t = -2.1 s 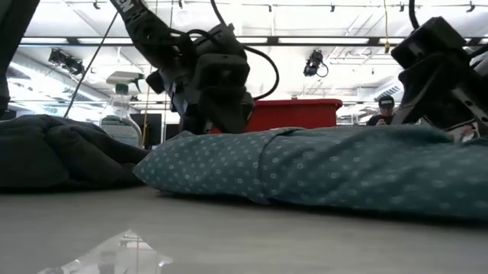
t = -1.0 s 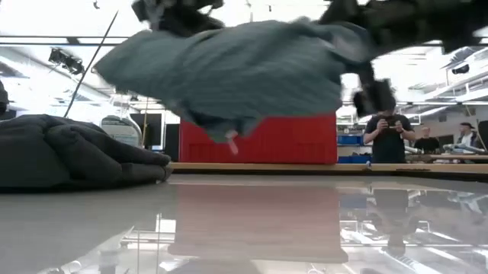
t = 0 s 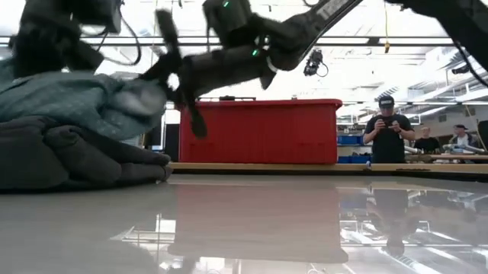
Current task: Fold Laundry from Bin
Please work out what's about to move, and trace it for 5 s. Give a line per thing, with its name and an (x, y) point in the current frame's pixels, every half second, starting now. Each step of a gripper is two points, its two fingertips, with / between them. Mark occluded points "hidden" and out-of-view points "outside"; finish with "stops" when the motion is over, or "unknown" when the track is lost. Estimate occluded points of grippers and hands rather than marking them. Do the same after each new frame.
teal patterned garment: (70, 105) (69, 118) (70, 121) (75, 125) stops
red plastic bin: (258, 131) (258, 131) (258, 131) (258, 131) (258, 131) (258, 131) (258, 131) (259, 131) (263, 131) (279, 128) (282, 128)
robot's left gripper: (26, 102)/(27, 101) (28, 114)/(31, 109) (77, 69)/(82, 55) (82, 99)/(89, 89) (202, 44)/(207, 37) (212, 64)/(219, 71) (209, 89)/(214, 98) (212, 105)/(216, 114) (220, 108)/(221, 112) (229, 100)/(230, 102) (223, 103)/(226, 101)
robot's right gripper: (127, 89)/(128, 93) (123, 102)/(138, 128) (142, 60)/(154, 83) (163, 110)/(178, 124) (259, 48)/(262, 54) (306, 66)/(308, 62) (316, 96)/(318, 91) (317, 112)/(320, 108) (327, 111)/(327, 110) (362, 100)/(361, 101) (374, 103)/(379, 107)

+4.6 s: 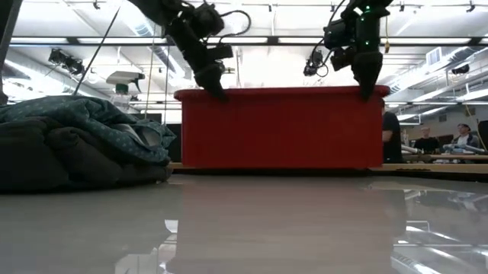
navy drawstring shorts: hidden hidden hidden hidden hidden hidden hidden hidden (254, 105) (292, 11) (322, 27)
robot's left gripper: (228, 101)/(229, 103) (221, 98)/(225, 96) (240, 63)/(249, 55) (265, 98)/(274, 93) (273, 125)/(282, 121) (240, 147)/(250, 145) (221, 159)/(229, 159) (225, 159)/(225, 159) (251, 77)/(251, 77) outside outside
robot's right gripper: (366, 100)/(366, 102) (373, 93)/(377, 99) (344, 51)/(352, 63) (337, 57)/(349, 70) (332, 73)/(346, 83) (321, 89)/(335, 98) (311, 99)/(324, 109) (310, 98)/(322, 107) (316, 66)/(323, 73) (340, 23)/(344, 31) (368, 10)/(370, 18)

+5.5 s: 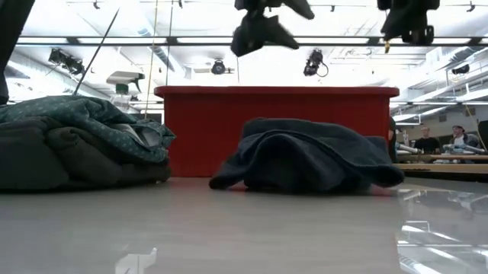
navy drawstring shorts: (307, 158) (307, 158) (307, 158) (307, 158) (307, 158) (307, 159) (307, 160) (307, 161) (302, 152) (331, 119) (368, 80)
robot's left gripper: (297, 48)/(310, 21) (248, 99)/(258, 89) (236, 110)/(244, 104) (240, 106)/(247, 99) (240, 56)/(246, 42) (249, 42)/(251, 19) (258, 118)/(252, 112) (264, 154)/(260, 154) (261, 129)/(261, 129) (300, 12)/(300, 12) outside
robot's right gripper: (383, 32)/(385, 39) (379, 83)/(382, 86) (345, 99)/(347, 100) (346, 103)/(346, 103) (348, 64)/(348, 64) (358, 67)/(358, 69) (380, 91)/(370, 104) (382, 170)/(372, 177) (376, 153)/(376, 153) (356, 55)/(355, 64) outside

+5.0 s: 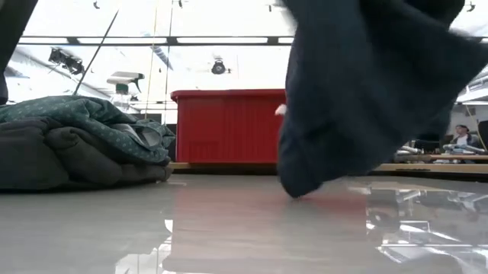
navy drawstring shorts: (368, 80) (323, 129) (305, 148) (307, 150) (312, 155) (318, 162) (323, 168) (323, 168) (323, 169) (345, 160) (380, 142)
robot's left gripper: outside (207, 120)/(207, 120) (241, 75)/(250, 60) (259, 80)/(258, 57) (259, 73)/(256, 50) (268, 53)/(265, 36) (264, 81)/(269, 71) (268, 85)/(276, 75) (260, 93)/(269, 84) (257, 99)/(262, 89) (274, 88)/(273, 81)
robot's right gripper: outside (381, 47)/(385, 59) (388, 144)/(401, 156) (355, 169)/(373, 191) (414, 127)/(416, 129) (325, 39)/(326, 42) (335, 107)/(345, 120) (381, 142)/(397, 156) (346, 172)/(375, 188) (355, 136)/(356, 137) (365, 68)/(364, 69)

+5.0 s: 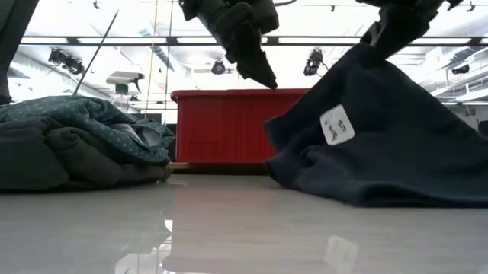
navy drawstring shorts: (380, 142) (380, 142) (380, 141) (378, 138) (325, 79) (398, 34) (346, 118) (307, 170) (303, 180) (307, 181) (326, 185)
robot's left gripper: (274, 88)/(273, 81) (271, 127)/(267, 126) (287, 133)/(273, 136) (269, 141)/(268, 141) (242, 20)/(241, 20) outside (266, 69)/(267, 67) (218, 105)/(223, 103) (227, 97)/(223, 89) (260, 83)/(254, 71) (275, 35)/(268, 21)
robot's right gripper: (365, 68)/(364, 69) (364, 63)/(363, 64) (365, 62)/(365, 64) (364, 60)/(364, 61) (354, 3)/(355, 4) outside (326, 101)/(327, 102) (318, 123)/(328, 130) (332, 101)/(338, 115) (324, 122)/(328, 137) (383, 185)/(394, 195)

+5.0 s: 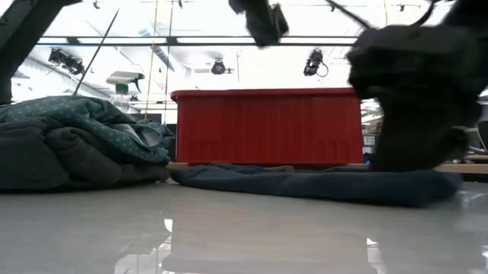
navy drawstring shorts: (324, 185) (352, 185) (352, 185) (353, 185) (357, 188) (358, 181) (361, 152) (366, 137) (362, 170) (353, 169) (353, 169)
robot's left gripper: (273, 45)/(266, 31) (264, 15)/outside (219, 109)/(201, 105) (218, 149)/(190, 156) (220, 162)/(204, 168) (223, 189)/(208, 196) (214, 108)/(213, 108) (265, 96)/(265, 96) (263, 160)/(264, 160) (256, 102)/(258, 99) (237, 160)/(241, 156)
robot's right gripper: (373, 185)/(385, 195) outside outside outside outside outside outside (452, 104)/(452, 104) (409, 152)/(415, 152) (381, 152)/(391, 157) (407, 184)/(421, 187)

